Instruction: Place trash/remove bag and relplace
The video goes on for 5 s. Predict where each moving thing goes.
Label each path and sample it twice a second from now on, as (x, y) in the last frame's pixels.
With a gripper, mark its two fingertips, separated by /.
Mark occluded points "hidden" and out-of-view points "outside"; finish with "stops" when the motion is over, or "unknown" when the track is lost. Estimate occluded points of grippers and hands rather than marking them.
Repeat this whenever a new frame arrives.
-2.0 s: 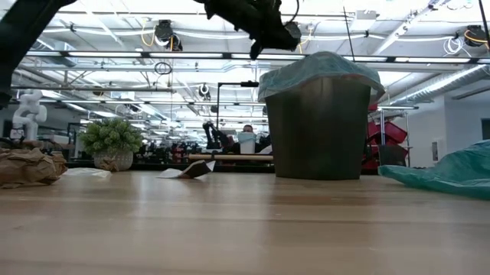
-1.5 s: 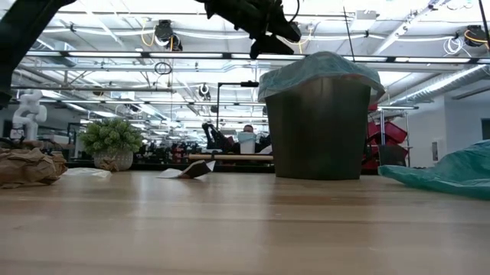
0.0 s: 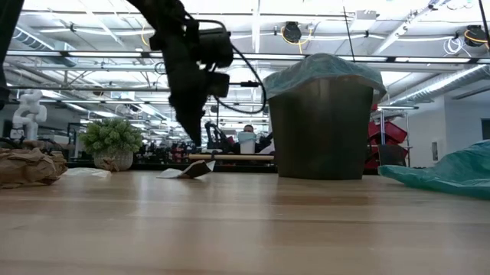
folded brown and white cardboard scrap: (188, 170) (188, 170) (188, 170) (184, 167) (181, 116) (233, 83) (286, 50) hidden hidden hidden hidden
robot's left gripper: (198, 145)/(198, 141) (189, 160)/(189, 157) (201, 174)/(202, 173) (201, 173)/(201, 173) (203, 96)/(203, 96) outside outside (312, 33)/(312, 33) (309, 36)/(313, 29) (281, 13)/outside (172, 36)/(179, 29)
robot's right gripper: outside outside outside outside (301, 33)/(301, 33) (305, 28)/(305, 28) outside outside stops

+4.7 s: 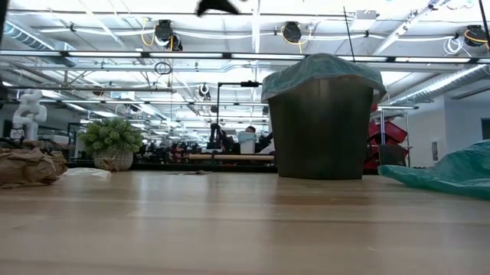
robot's left gripper: (239, 13)/(245, 1) (170, 52)/(176, 48) (177, 101)/(178, 101) (176, 130)/(183, 126) (170, 168)/(178, 170) (178, 180)/(184, 181) (184, 171)/(184, 171) (197, 151)/(199, 150) (195, 168)/(199, 170) (192, 183)/(193, 184) (198, 161)/(198, 161)

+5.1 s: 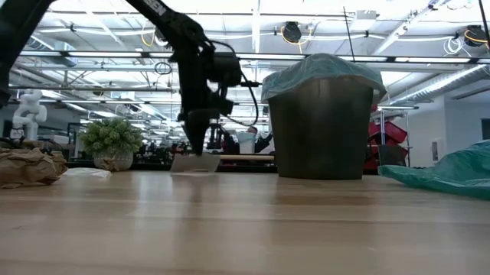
flat cardboard scrap: (194, 163) (217, 93) (266, 17) (307, 37) hidden hidden hidden hidden hidden hidden hidden
small brown paper wad: (109, 165) (109, 165) (109, 165) (109, 165) (109, 165) (109, 165) (109, 165) (109, 165) (109, 165) (121, 158) (145, 146)
robot's left gripper: (198, 155)/(198, 155) (213, 84)/(213, 84) (259, 1)/(259, 1) (300, 24)/(300, 24) (303, 54)/(306, 46) (240, 45)/(240, 44) (163, 80)/(163, 80) (114, 131)/(114, 131) (105, 146)/(112, 148) (103, 170)/(112, 172) (139, 152)/(139, 152)

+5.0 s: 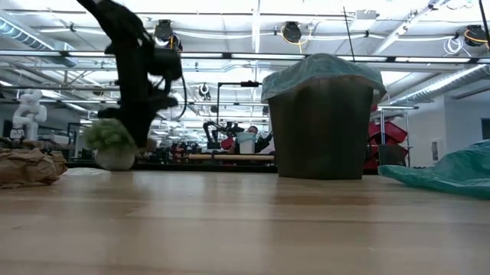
small brown paper wad: (146, 145) (192, 82) hidden (292, 37) hidden hidden hidden hidden hidden hidden hidden
crumpled brown paper ball: (46, 166) (46, 166) (46, 166) (46, 166) (46, 166) (46, 166) (46, 166) (46, 166) (50, 166) (62, 166) (77, 167)
robot's left gripper: (142, 148)/(142, 148) (210, 56)/(210, 56) outside (294, 23)/(297, 11) outside outside (61, 59)/(61, 59) outside (15, 141)/(15, 141) (77, 175)/(77, 175) (95, 161)/(95, 161)

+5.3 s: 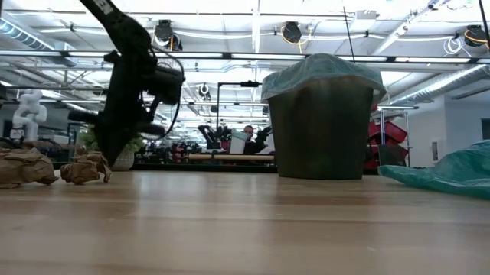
clear plastic wrapper: hidden (136, 175) (142, 175) (148, 175) (153, 175) (153, 175) (154, 175) (160, 175) (164, 175) (163, 176) (169, 176)
robot's left gripper: (108, 167)/(108, 167) (161, 177)/(161, 177) (213, 111)/(213, 111) (155, 50)/(155, 50) (121, 106)/(121, 106) (118, 149)/(118, 149) (118, 174)/(118, 174) (124, 177)/(124, 177) (125, 176)/(125, 176) (115, 178)/(115, 178) (122, 169)/(122, 169)
robot's right gripper: outside outside outside outside outside/(215, 4) (199, 33)/(198, 39) (192, 98)/(193, 103) (175, 131)/(180, 139) (160, 153)/(169, 155) (165, 174)/(169, 175) (181, 150)/(181, 150)

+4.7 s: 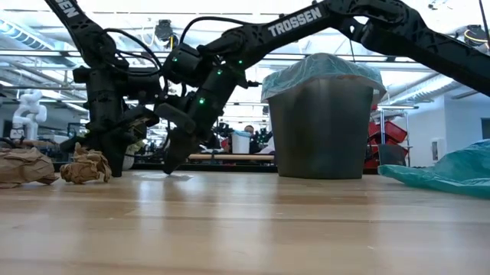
clear plastic wrapper: (163, 176) (171, 176) (171, 176) (172, 174) (191, 125) (222, 44) (238, 37) (253, 31) (274, 42) (303, 60) hidden
robot's left gripper: (116, 177)/(116, 177) (126, 159)/(126, 159) (117, 135)/(117, 135) (109, 122)/(109, 122) (113, 107)/(113, 107) (124, 44)/(124, 44) (91, 55)/(91, 55) (84, 99)/(85, 97) (76, 152)/(83, 143) (68, 187)/(72, 185) (75, 176)/(75, 176)
robot's right gripper: (169, 175)/(169, 175) (188, 146)/(188, 146) (183, 143)/(187, 146) (177, 182)/(186, 181) (192, 167)/(192, 167) (218, 39)/(218, 39) (251, 27)/(251, 27) (254, 30)/(254, 30) (285, 52)/(285, 52) (298, 62)/(301, 64) (298, 55)/(307, 62)

